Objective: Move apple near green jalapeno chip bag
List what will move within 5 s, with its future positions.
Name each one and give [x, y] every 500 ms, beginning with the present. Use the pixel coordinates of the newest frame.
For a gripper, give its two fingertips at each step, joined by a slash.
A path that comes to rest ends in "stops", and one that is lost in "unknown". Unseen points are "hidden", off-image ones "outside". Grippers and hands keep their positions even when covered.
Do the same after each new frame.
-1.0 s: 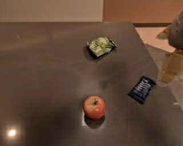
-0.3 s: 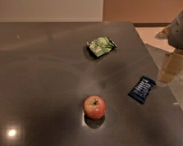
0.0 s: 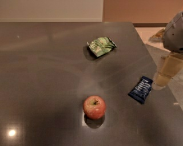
red apple: [95, 107] [95, 107] [95, 107] [95, 107] [95, 107] [95, 107] [94, 106] [95, 102] [99, 96] [105, 79] [108, 66]
robot gripper: [150, 40]/[156, 88] [131, 51]/[142, 99] [115, 61]/[129, 110] [106, 69]/[120, 118] [100, 76]/[113, 125] [94, 80]/[107, 130] [91, 87]/[100, 125] [92, 90]/[96, 115] [95, 84]/[99, 107] [103, 70]/[104, 89] [107, 58]/[106, 75]

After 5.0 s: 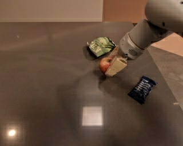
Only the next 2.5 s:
red apple: [108, 66] [109, 58] [110, 53] [111, 53] stops
robot gripper: [107, 58]/[106, 75] [109, 52]/[107, 66] [110, 49]/[108, 60] [111, 49]/[109, 60] stops

